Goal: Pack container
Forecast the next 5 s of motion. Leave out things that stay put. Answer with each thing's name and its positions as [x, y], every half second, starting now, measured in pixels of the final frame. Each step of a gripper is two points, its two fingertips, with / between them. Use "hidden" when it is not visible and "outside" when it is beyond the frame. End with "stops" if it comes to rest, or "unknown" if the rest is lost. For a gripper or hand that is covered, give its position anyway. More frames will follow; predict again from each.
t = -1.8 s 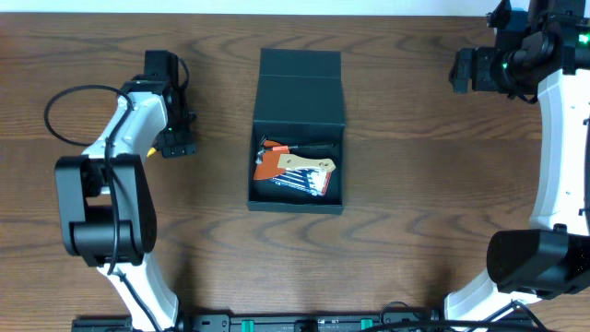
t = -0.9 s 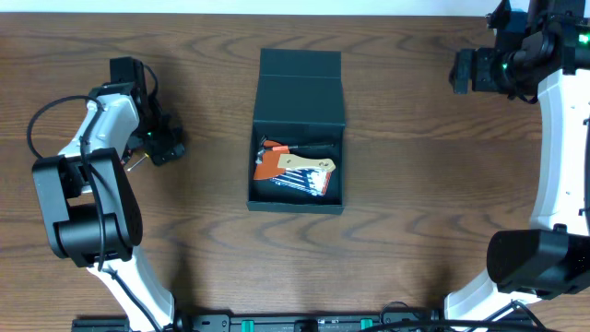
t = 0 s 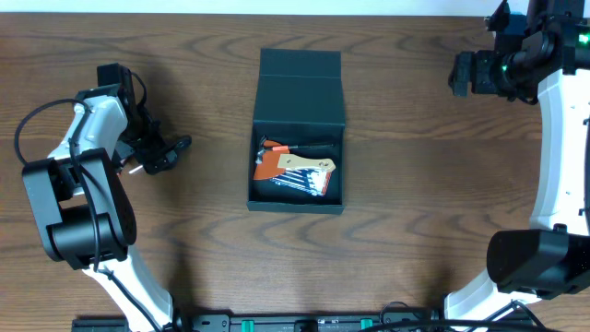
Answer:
black and yellow screwdriver: [163, 154] [166, 158] [166, 160] [166, 160] [165, 157] [164, 155] [163, 153] [154, 149] [149, 122] [206, 114] hidden
robot's left gripper: [170, 165]/[152, 133] [170, 166]/[151, 134] [177, 167]/[160, 135] [176, 164]/[165, 142] [175, 157]/[170, 147] [173, 154]/[172, 150] [173, 152]/[172, 149] [161, 150]/[161, 147] [156, 117]/[157, 114] [241, 108]/[244, 108] [279, 126]/[281, 128]

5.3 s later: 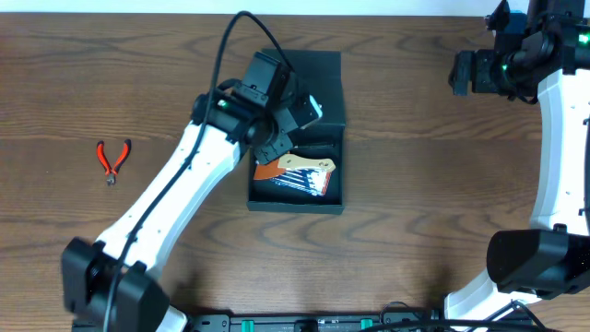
robot's left gripper: [278, 134]/[280, 137] [279, 149]/[281, 151] [279, 154]/[281, 158] [271, 144]/[282, 166] [253, 121]/[284, 156] [90, 124]/[146, 120] [86, 150]/[134, 152] [103, 145]/[145, 154] [111, 148]/[150, 156] [116, 148]/[146, 155] [120, 154]/[147, 159]

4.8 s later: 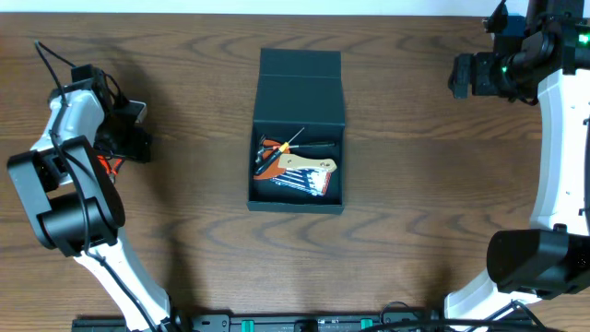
red-handled pliers: [112, 160] [113, 161] [114, 163] [116, 167] hidden hidden hidden hidden [291, 189] stops
robot's left gripper: [118, 153]/[148, 159] [124, 155]/[144, 159] [129, 157]/[138, 159] [133, 159]/[134, 160] [139, 166]/[140, 166] [190, 118]/[191, 119] [293, 143]/[293, 144] [304, 173]/[304, 174] [302, 176]/[305, 190] [288, 152]/[296, 170] [228, 79]/[229, 80]
robot's right gripper: [450, 83]/[501, 84] [450, 85]/[500, 86] [449, 86]/[500, 87] [449, 86]/[500, 87] [449, 86]/[500, 87] [449, 87]/[500, 88] [449, 87]/[500, 88] [449, 88]/[500, 89] [449, 88]/[500, 89] [457, 79]/[491, 80] [440, 60]/[440, 60]

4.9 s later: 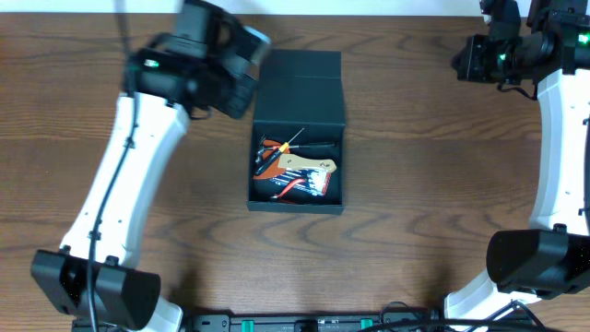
dark box with hinged lid: [298, 132] [298, 132] [298, 132] [298, 132] [298, 132] [298, 132] [298, 132] [297, 131] [297, 128] [300, 120] [302, 115]
robot's left gripper: [242, 87]/[242, 87] [230, 76]/[231, 76] [242, 95]/[243, 95] [252, 102]/[252, 102] [253, 105]/[254, 105] [260, 106]/[260, 106] [260, 106]/[260, 105] [260, 106]/[260, 105] [259, 112]/[260, 112] [262, 101]/[263, 100] [262, 92]/[262, 92]
robot's right gripper: [449, 61]/[449, 61] [395, 76]/[395, 76] [364, 87]/[364, 87] [357, 87]/[357, 87] [359, 97]/[359, 97] [357, 106]/[357, 106] [349, 110]/[349, 110] [339, 106]/[339, 106] [333, 104]/[333, 104] stops

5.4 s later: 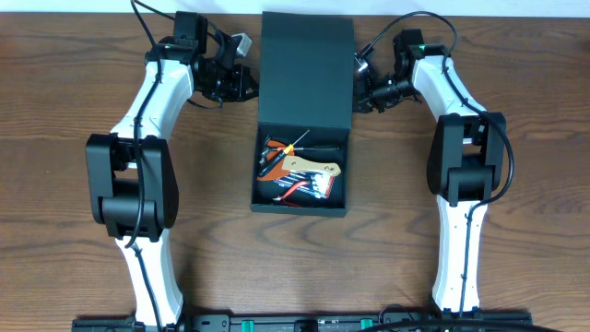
black and yellow screwdriver: [282, 155] [284, 155] [285, 153] [285, 153] [285, 153] [287, 153] [287, 153] [287, 153] [292, 158] stops
dark box with hinged lid: [303, 114] [305, 117] [304, 129] [304, 131] [305, 131] [307, 132] [307, 129] [309, 114] [318, 114] stops
robot's left gripper: [261, 90]/[262, 90] [264, 90]/[265, 90] [269, 89]/[270, 89] [258, 91]/[259, 91] [252, 99]/[253, 99] [265, 99]/[265, 99] [266, 98]/[267, 98] [268, 92]/[268, 92] [276, 80]/[276, 80] [283, 83]/[283, 83] [282, 85]/[283, 85]
robot's right gripper: [334, 105]/[334, 105] [339, 103]/[339, 103] [350, 99]/[350, 99] [349, 98]/[349, 98] [355, 105]/[355, 105] [352, 103]/[352, 103] [348, 100]/[348, 100] [345, 101]/[345, 101] [347, 109]/[347, 109] [354, 107]/[354, 107] [359, 117]/[359, 117]

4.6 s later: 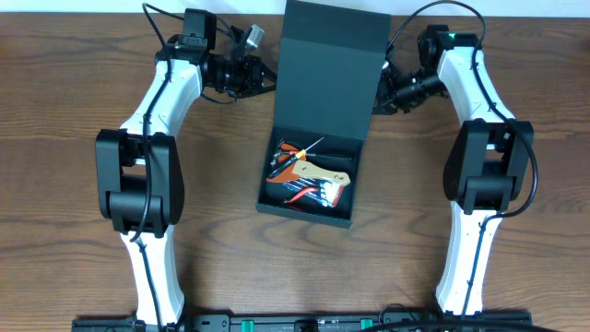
dark box with hinged lid: [322, 112] [322, 115] [323, 118] [316, 152] [311, 176] [311, 176] [311, 176] [311, 176] [305, 172] stops
robot's left gripper: [283, 83]/[284, 83] [280, 86]/[281, 86] [282, 85]/[282, 85] [276, 102]/[276, 102] [237, 114]/[238, 114] [209, 104]/[210, 105] [208, 104]/[208, 105] [208, 104]/[208, 105] [208, 104]/[208, 105] [208, 104]/[208, 105] [214, 105]/[215, 105]
robot's right gripper: [356, 110]/[356, 110] [361, 118]/[361, 118] [362, 120]/[362, 120] [360, 127]/[360, 127] [381, 133]/[381, 133] [390, 118]/[390, 118] [398, 139]/[398, 139] [375, 163]/[375, 163] [354, 144]/[354, 144] [349, 133]/[349, 133] [383, 94]/[383, 94]

